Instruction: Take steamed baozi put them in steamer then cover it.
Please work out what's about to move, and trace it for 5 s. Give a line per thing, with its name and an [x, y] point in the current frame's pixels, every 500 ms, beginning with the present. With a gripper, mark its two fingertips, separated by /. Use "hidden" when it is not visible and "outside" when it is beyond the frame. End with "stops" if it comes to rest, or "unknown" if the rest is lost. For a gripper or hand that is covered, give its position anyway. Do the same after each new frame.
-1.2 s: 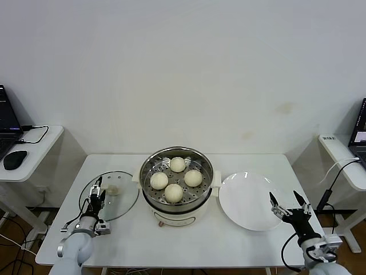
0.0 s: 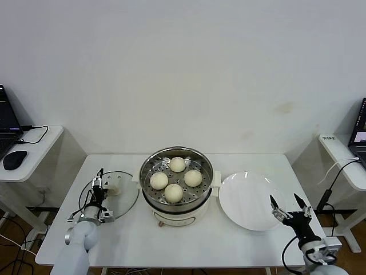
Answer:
glass lid with white handle: [109, 196] [106, 197] [103, 198] [91, 196] [80, 187] [82, 176] [120, 174] [153, 171] [174, 170] [176, 174] [177, 175]
robot's left gripper: [104, 168]/[108, 181] [105, 174]/[108, 182] [104, 180]/[105, 181] [92, 179]/[92, 180] [72, 167]/[73, 168] [74, 153]/[75, 154] [113, 151]/[113, 153] [150, 148]/[150, 150] [173, 148]/[173, 150] [176, 152]/[176, 153] [175, 153]/[175, 154]
robot's right gripper: [297, 195]/[275, 195] [298, 196]/[275, 196] [298, 196]/[275, 196] [300, 193]/[276, 193] [302, 194]/[278, 193] [306, 195]/[282, 193] [307, 197]/[283, 194] [306, 199]/[282, 196] [307, 200]/[283, 197] [304, 200]/[281, 197] [304, 201]/[280, 198]

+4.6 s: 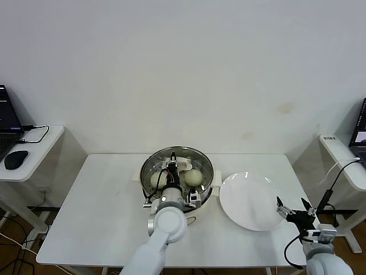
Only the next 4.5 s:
robot's left gripper: [176, 152]/[176, 154] [175, 153]/[175, 155] [176, 153]/[176, 157] [174, 148]/[175, 162] [174, 149]/[176, 167] [166, 151]/[170, 168] [125, 151]/[139, 167] [98, 189]/[122, 199] [89, 216]/[116, 221] [86, 219]/[113, 222]
robot's right gripper: [304, 200]/[281, 197] [304, 201]/[280, 198] [304, 201]/[281, 198] [305, 202]/[282, 199] [306, 203]/[282, 200] [305, 203]/[282, 201] [295, 202]/[272, 201] [282, 206]/[259, 207] [274, 210]/[251, 211] [274, 209]/[251, 210]

